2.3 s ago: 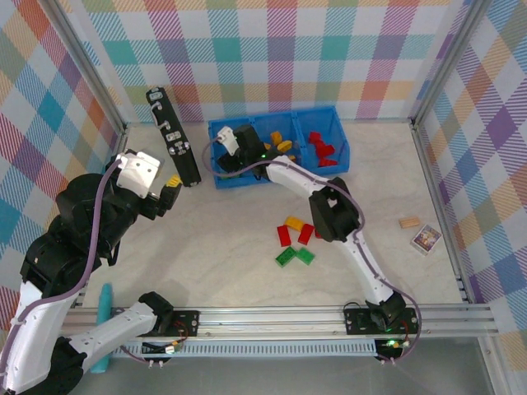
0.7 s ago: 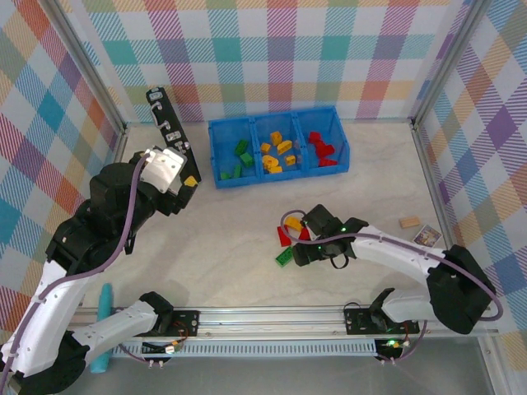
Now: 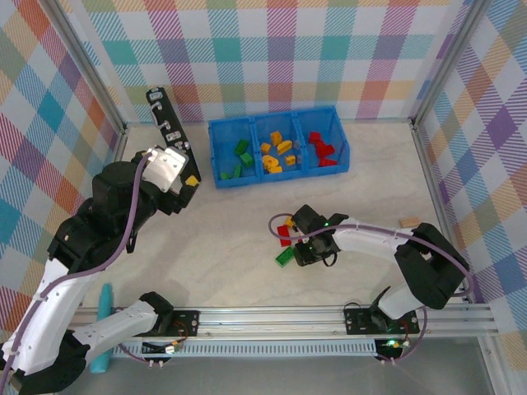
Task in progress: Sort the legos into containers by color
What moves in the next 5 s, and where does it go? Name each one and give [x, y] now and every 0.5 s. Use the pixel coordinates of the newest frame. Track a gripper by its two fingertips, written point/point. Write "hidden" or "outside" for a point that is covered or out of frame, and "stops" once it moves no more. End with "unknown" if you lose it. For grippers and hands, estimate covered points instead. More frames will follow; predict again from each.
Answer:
short green lego brick: hidden hidden [238, 125] [238, 134] [238, 147] [239, 159] [239, 159] [239, 159] [239, 160] hidden hidden
robot's left gripper: [160, 157]/[191, 177] [157, 159]/[188, 179] [152, 159]/[185, 179] [149, 160]/[182, 180] [149, 160]/[182, 180] [149, 160]/[182, 180] [148, 168]/[181, 188] [140, 175]/[174, 196] [141, 176]/[175, 197] [143, 173]/[177, 194] [146, 167]/[179, 188]
robot's right gripper: [301, 259]/[311, 255] [306, 223]/[314, 221] [251, 138]/[259, 134] [216, 138]/[223, 132] [217, 149]/[226, 140] [256, 164]/[276, 159] [286, 239]/[309, 249] [282, 249]/[302, 258] [279, 251]/[293, 257] [282, 251]/[290, 253] [237, 156]/[245, 153]

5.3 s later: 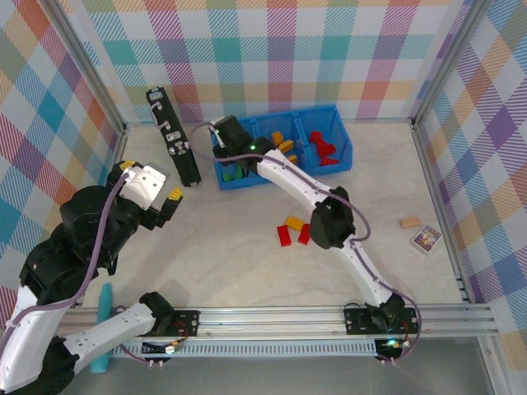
red lego brick: [284, 235] [284, 235] [284, 235] [284, 235] [284, 235] [284, 235] [286, 235] [296, 202] [319, 137] stops
robot's left gripper: [143, 165]/[176, 186] [148, 164]/[180, 185] [157, 163]/[188, 184] [164, 162]/[194, 184] [166, 162]/[196, 183] [171, 159]/[200, 179] [174, 156]/[203, 175] [177, 154]/[205, 173] [172, 152]/[201, 170] [160, 152]/[192, 168] [153, 154]/[185, 168]
robot's right gripper: [223, 149]/[230, 145] [236, 157]/[247, 151] [232, 154]/[248, 146] [269, 190]/[282, 187] [279, 228]/[295, 226] [279, 239]/[295, 236] [283, 239]/[291, 237] [294, 199]/[302, 198] [322, 141]/[330, 141] [317, 130]/[329, 130] [320, 144]/[336, 144]

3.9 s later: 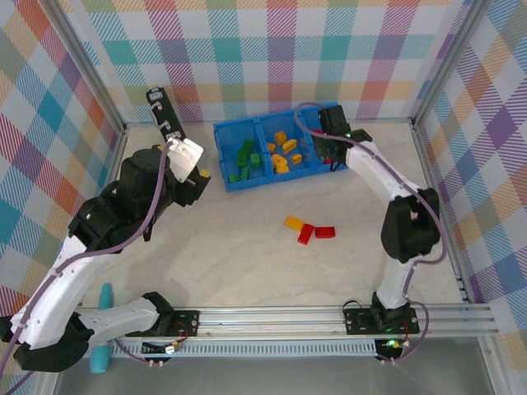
red lego brick: [324, 232] [324, 232] [324, 232] [324, 232] [324, 232] [324, 232] [323, 230] [321, 228] [323, 225] [331, 218] hidden
robot's left gripper: [173, 152]/[202, 170] [164, 151]/[195, 168] [153, 154]/[186, 168] [162, 152]/[193, 169] [168, 154]/[199, 173] [164, 161]/[195, 180] [164, 160]/[196, 180] [167, 159]/[198, 180] [166, 158]/[197, 180] [170, 157]/[199, 179] [167, 148]/[197, 166]
robot's right gripper: [323, 148]/[331, 148] [318, 131]/[328, 130] [317, 134]/[333, 134] [328, 197]/[347, 203] [325, 230]/[339, 248] [323, 230]/[332, 250] [318, 223]/[326, 241] [318, 217]/[326, 237] [318, 223]/[325, 238] [327, 218]/[332, 224] [339, 125]/[347, 129]

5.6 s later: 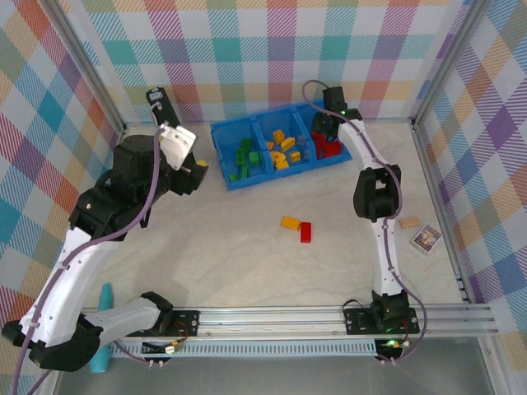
red lego brick: [306, 232] [306, 232] [306, 232] [308, 232] [311, 232] [319, 216] [341, 128] hidden hidden hidden [323, 132]
robot's left gripper: [168, 144]/[199, 161] [166, 147]/[197, 164] [166, 152]/[197, 170] [172, 152]/[202, 170] [179, 150]/[209, 166] [196, 155]/[223, 159] [235, 196]/[256, 186] [274, 219]/[291, 204] [283, 225]/[298, 207] [280, 230]/[293, 213] [284, 229]/[293, 217]
robot's right gripper: [318, 126]/[330, 128] [324, 138]/[339, 140] [314, 194]/[336, 196] [297, 225]/[319, 226] [303, 235]/[317, 234] [316, 214]/[325, 214] [337, 123]/[344, 123] [323, 128]/[334, 127] [318, 129]/[335, 127] [324, 104]/[345, 102] [334, 101]/[357, 100]

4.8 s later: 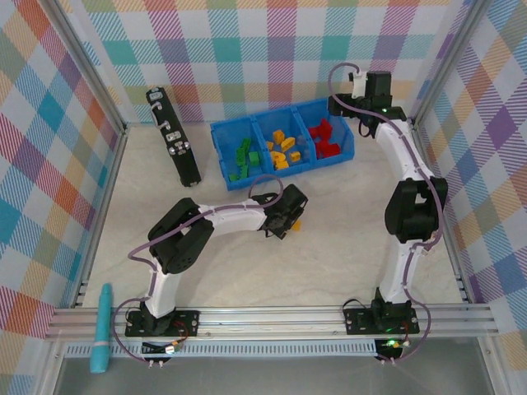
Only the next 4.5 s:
yellow lego brick: [291, 223] [290, 224] [282, 194] [286, 141] [285, 137] [283, 144] [281, 149] stops
robot's left gripper: [284, 228]/[296, 213] [286, 228]/[292, 220] [273, 202]/[277, 197] [280, 132]/[284, 126] [276, 136]/[283, 126] [257, 121]/[269, 109] [148, 136]/[176, 128] [142, 203]/[171, 194] [162, 203]/[189, 198] [164, 197]/[192, 193]
robot's right gripper: [332, 102]/[354, 100] [336, 105]/[359, 103] [342, 115]/[366, 114] [337, 155]/[362, 155] [333, 155]/[358, 154] [338, 155]/[365, 153] [341, 187]/[368, 184] [344, 196]/[371, 195] [348, 192]/[374, 191] [346, 190]/[373, 190]

